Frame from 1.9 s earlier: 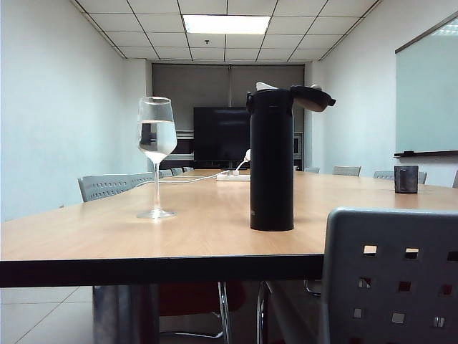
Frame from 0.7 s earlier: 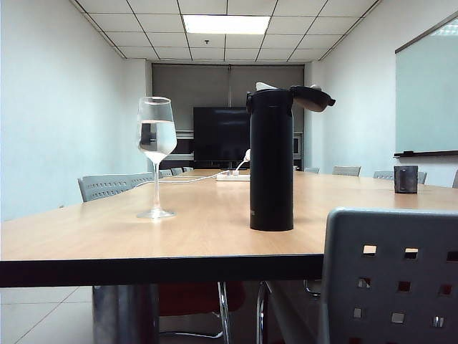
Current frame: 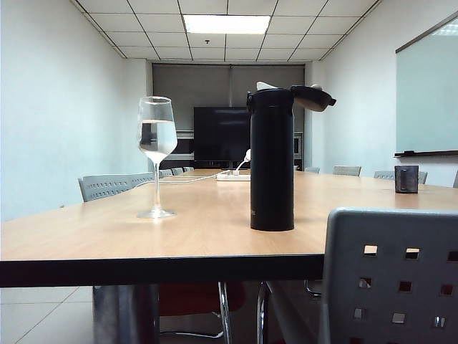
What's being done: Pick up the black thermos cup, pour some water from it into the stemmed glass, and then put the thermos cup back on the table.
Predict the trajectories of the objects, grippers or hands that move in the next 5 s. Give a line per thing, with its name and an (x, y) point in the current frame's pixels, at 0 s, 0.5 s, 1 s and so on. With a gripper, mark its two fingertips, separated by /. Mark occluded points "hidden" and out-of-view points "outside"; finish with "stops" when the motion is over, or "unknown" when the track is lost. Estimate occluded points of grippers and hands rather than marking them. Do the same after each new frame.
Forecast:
robot's left gripper: outside outside outside (100, 77)/(146, 57) (126, 83)/(173, 66) (125, 84)/(172, 68) (125, 85)/(172, 69) (125, 85)/(172, 69) (125, 87)/(171, 71) (124, 88)/(171, 73) (124, 91)/(171, 75)
robot's right gripper: outside outside outside (293, 48)/(333, 64) (284, 102)/(324, 114) (268, 141)/(310, 147) (259, 139)/(299, 144) (246, 139)/(285, 145) (238, 145)/(277, 150) (243, 156)/(283, 161) (244, 158)/(284, 163)

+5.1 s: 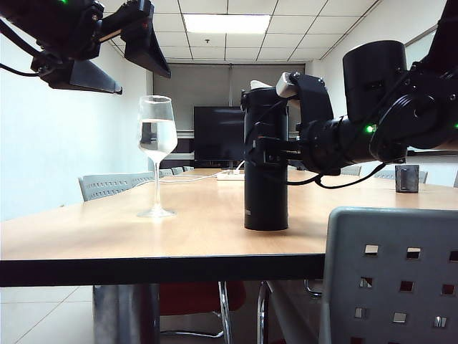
black thermos cup: (266, 158) (268, 158) (269, 158) (271, 139) (265, 95) (248, 44) (235, 52) (226, 71) (227, 80) (226, 92) (224, 98)
robot's left gripper: (124, 91)/(171, 75) (124, 91)/(171, 75) (123, 91)/(170, 76) (121, 91)/(168, 76) (103, 76)/(151, 63) (91, 45)/(138, 31) (94, 75)/(140, 64) (92, 81)/(138, 71) (91, 87)/(137, 77) (95, 91)/(140, 80) (99, 98)/(144, 86)
robot's right gripper: (244, 158)/(285, 163) (250, 159)/(280, 162) (250, 158)/(279, 161) (253, 132)/(283, 137) (244, 93)/(272, 100) (229, 28)/(256, 34) (216, 63)/(241, 66) (211, 75)/(235, 75) (213, 85)/(236, 81) (213, 99)/(233, 88) (202, 95)/(221, 81)

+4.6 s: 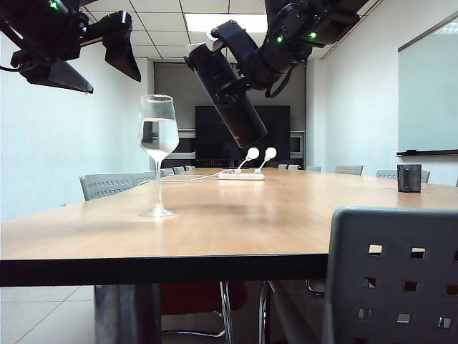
black thermos cup: (225, 94) (224, 99) (223, 103) (223, 105) (221, 104) (220, 104) (216, 97) (220, 80) (225, 57) (224, 54) (230, 52)
robot's left gripper: (95, 92)/(140, 81) (99, 99)/(143, 86) (98, 100)/(143, 88) (98, 100)/(143, 88) (98, 101)/(143, 89) (97, 104)/(142, 92) (96, 109)/(142, 96) (97, 91)/(141, 84) (105, 99)/(148, 96) (120, 130)/(161, 129) (118, 126)/(159, 125)
robot's right gripper: (212, 99)/(232, 88) (203, 96)/(221, 81) (206, 109)/(223, 93) (213, 113)/(229, 95) (211, 114)/(226, 94) (212, 115)/(225, 93) (206, 109)/(218, 85) (206, 87)/(233, 88) (209, 57)/(237, 63) (208, 50)/(235, 58) (215, 60)/(240, 67)

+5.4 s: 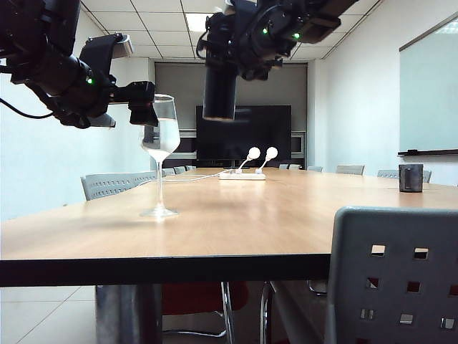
black thermos cup: (222, 64) (220, 93) (210, 104) (214, 107) (217, 102) (218, 99) (217, 98) (218, 92) (218, 86) (217, 81) (215, 76)
robot's left gripper: (118, 126)/(159, 126) (117, 128)/(158, 126) (104, 105)/(147, 102) (101, 104)/(144, 101) (98, 99)/(142, 96) (94, 98)/(139, 96) (95, 91)/(139, 89) (95, 94)/(139, 92) (94, 98)/(138, 96) stops
robot's right gripper: (206, 63)/(231, 69) (205, 94)/(228, 91) (191, 112)/(210, 100) (203, 107)/(222, 93) (208, 110)/(222, 92) (210, 107)/(222, 87) (211, 108)/(221, 86) (210, 107)/(218, 85) (215, 102)/(220, 77) (215, 97)/(218, 71) (214, 95)/(216, 69)

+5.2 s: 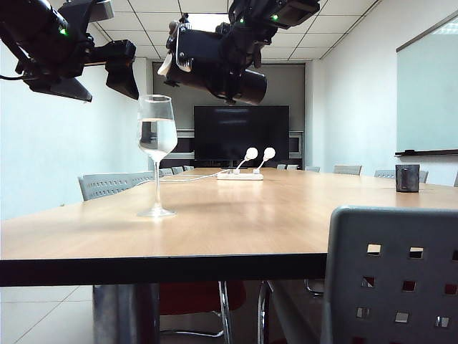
robot's left gripper: (93, 100)/(138, 98) (93, 103)/(138, 101) (92, 106)/(137, 104) (92, 108)/(137, 106) stops

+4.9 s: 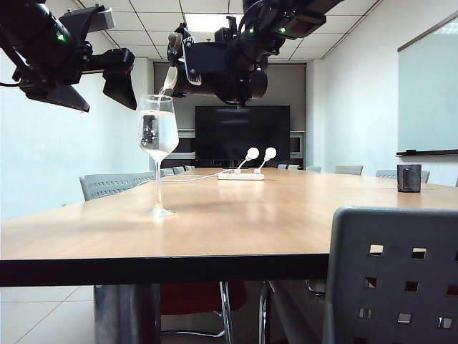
black thermos cup: (220, 77) (219, 77) (219, 76) (220, 76) (217, 75) (215, 69) (216, 68) (224, 45) (235, 7) (234, 9) (227, 20)
robot's left gripper: (91, 110)/(136, 109) (91, 110)/(136, 109) (91, 110)/(136, 109) (91, 111)/(136, 109) (91, 111)/(136, 109) (91, 111)/(136, 109) (89, 103)/(134, 101) (73, 58)/(120, 54) (48, 6)/outside outside outside
robot's right gripper: (216, 92)/(214, 65) (216, 91)/(214, 64) (217, 91)/(214, 64) (217, 91)/(214, 63) (215, 90)/(212, 62) (207, 79)/(219, 57) (203, 74)/(224, 62) (208, 51)/(232, 46) (215, 1)/(242, 2) outside/(240, 1) (208, 31)/(234, 35)

